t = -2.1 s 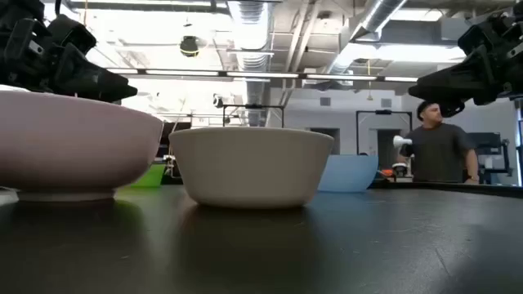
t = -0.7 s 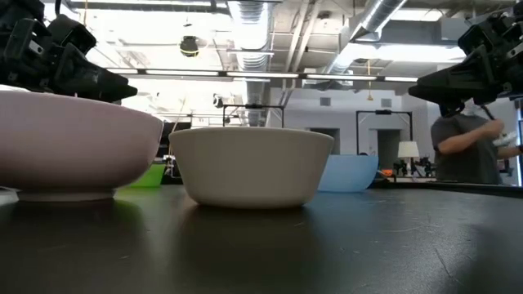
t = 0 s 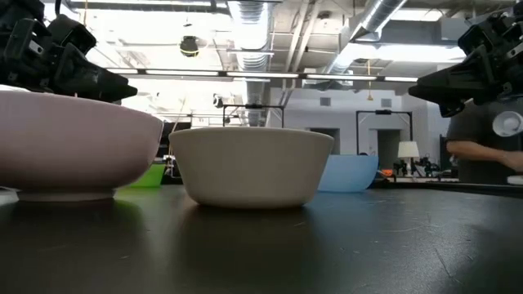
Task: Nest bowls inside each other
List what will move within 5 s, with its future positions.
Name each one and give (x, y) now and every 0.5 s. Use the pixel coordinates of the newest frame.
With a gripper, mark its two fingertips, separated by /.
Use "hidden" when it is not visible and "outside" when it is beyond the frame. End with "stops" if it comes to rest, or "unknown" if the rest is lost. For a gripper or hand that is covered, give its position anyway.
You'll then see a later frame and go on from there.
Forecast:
peach bowl: hidden hidden hidden hidden hidden hidden hidden hidden (189, 135) (129, 105) (69, 75)
left gripper: (137, 91)/(128, 81) (137, 91)/(128, 81) (137, 91)/(128, 81) (137, 91)/(128, 81) (136, 92)/(128, 83) (132, 99)/(126, 94) (128, 105)/(125, 102) stops
right gripper: (408, 91)/(417, 81) (406, 82)/(415, 73) (354, 86)/(363, 83) (303, 90)/(312, 92) (260, 98)/(270, 104) (252, 125)/(266, 129) (245, 146)/(262, 148) (246, 143)/(257, 145) (229, 131)/(236, 134) (186, 106)/(191, 111) (142, 82)/(147, 88)

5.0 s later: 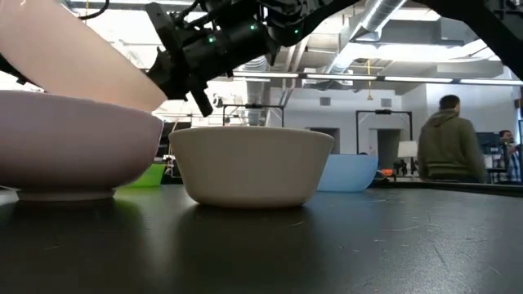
peach bowl: (69, 75) (62, 97) (67, 134) hidden hidden hidden hidden hidden hidden hidden (67, 135)
left gripper: (126, 106)/(123, 103) (126, 106)/(123, 103) (126, 106)/(123, 103) (126, 106)/(123, 103) (126, 106)/(123, 103) (126, 106)/(123, 103) (134, 76)/(131, 68) (130, 78)/(124, 69) (125, 94)/(120, 86) (117, 108)/(113, 102) (118, 107)/(116, 101)
right gripper: (142, 82)/(147, 88) (130, 86)/(147, 97) (124, 97)/(150, 112) (129, 98)/(147, 110) (133, 99)/(144, 108) (138, 100)/(141, 106) (129, 81)/(131, 87) (160, 64)/(162, 69) (181, 54)/(184, 59) (188, 53)/(192, 58) (227, 73)/(231, 76)

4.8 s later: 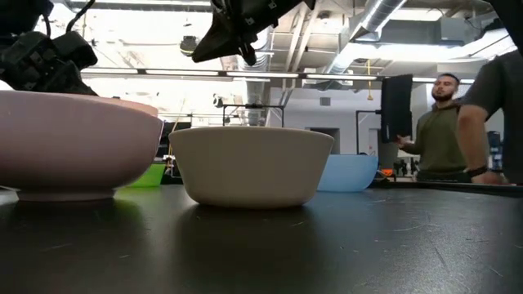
light blue bowl: (342, 173) (342, 173) (342, 173) (342, 173) (291, 105) (241, 38) (132, 13) (69, 39) (65, 54) (63, 102) (62, 115)
left gripper: (108, 113)/(105, 106) (134, 98)/(132, 92) (123, 105)/(119, 100) (123, 105)/(119, 100) (123, 105)/(119, 100) (123, 105)/(119, 100) (123, 105)/(119, 100) (123, 105)/(119, 100) (123, 105)/(119, 100) (121, 100)/(118, 96) (121, 100)/(118, 95)
right gripper: (191, 57)/(195, 62) (279, 98)/(284, 96) (350, 150)/(360, 152) (358, 168)/(369, 168) (316, 102)/(324, 106) (274, 37)/(279, 43) (172, 15)/(178, 24) (122, 48)/(134, 59) (125, 76)/(136, 82) (124, 91)/(145, 100) (129, 58)/(146, 71)

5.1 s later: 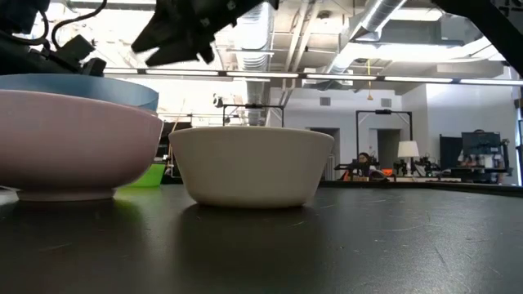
peach bowl: (67, 135) (67, 135) (67, 135) (64, 130) (60, 125) (56, 119) stops
light blue bowl: (62, 116) (62, 116) (62, 116) (62, 116) (62, 116) (62, 116) (60, 112) (58, 108) stops
left gripper: (121, 100)/(118, 95) (137, 73)/(137, 64) (133, 76)/(126, 65) (135, 84)/(128, 74) (139, 93)/(133, 85) (142, 101)/(137, 96) (135, 99)/(130, 94) (127, 97)/(123, 92) (122, 95)/(118, 90) (119, 91)/(115, 86) (117, 88)/(112, 82)
right gripper: (131, 49)/(145, 63) (127, 48)/(129, 54) (152, 44)/(154, 49) (150, 33)/(153, 39) (141, 21)/(144, 27) (132, 9)/(136, 16) (94, 26)/(99, 33) (56, 44)/(63, 50) (68, 58)/(76, 64) (158, 69)/(165, 72) (247, 79)/(253, 81)

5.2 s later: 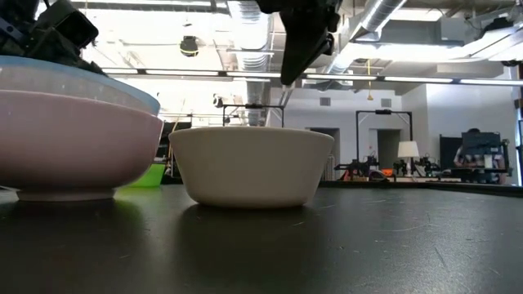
peach bowl: (56, 119) (56, 119) (56, 119) (56, 119) (56, 119) (56, 119) (53, 120) (44, 124) stops
light blue bowl: (57, 106) (57, 106) (57, 106) (57, 106) (57, 106) (57, 106) (55, 107) (44, 109) (44, 110) stops
beige bowl: (252, 166) (252, 166) (252, 166) (252, 166) (255, 164) (247, 160) (212, 113) (146, 10) (65, 46) (60, 70) (47, 93)
large pink bowl: (59, 145) (59, 145) (59, 145) (59, 145) (59, 145) (59, 145) (56, 145) (47, 145) stops
left gripper: (116, 87)/(111, 80) (121, 83)/(116, 77) (131, 69)/(119, 57) (143, 49)/(136, 38) (130, 78)/(130, 74) (129, 80)/(129, 76) (129, 81)/(128, 77) (127, 86)/(126, 82) (127, 89)/(125, 85) stops
right gripper: (283, 83)/(288, 84) (293, 92)/(299, 92) (289, 132)/(301, 131) (286, 155)/(301, 154) (285, 151)/(293, 151) (279, 149)/(285, 149) (249, 103)/(255, 103) (179, 10)/(184, 12) (130, 50)/(137, 59) (134, 58)/(143, 68) (140, 28)/(149, 46)

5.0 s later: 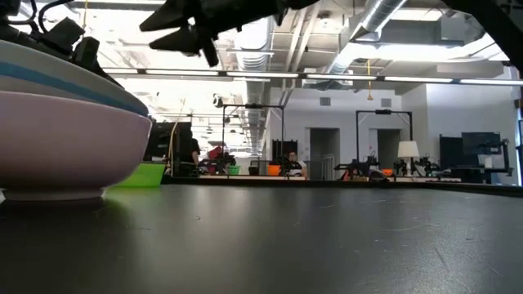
left gripper: (127, 92)/(124, 88) (135, 69)/(134, 61) (143, 46)/(143, 35) outside outside outside outside outside outside outside (54, 12)/(64, 2)
right gripper: (140, 28)/(149, 46) (180, 52)/(187, 63) (221, 75)/(225, 80) (237, 82)/(242, 85) (248, 84)/(254, 88) (229, 47)/(235, 62) (213, 38)/(220, 58) (214, 40)/(222, 60) (226, 44)/(235, 62) (266, 58)/(272, 66) (266, 56)/(273, 64)

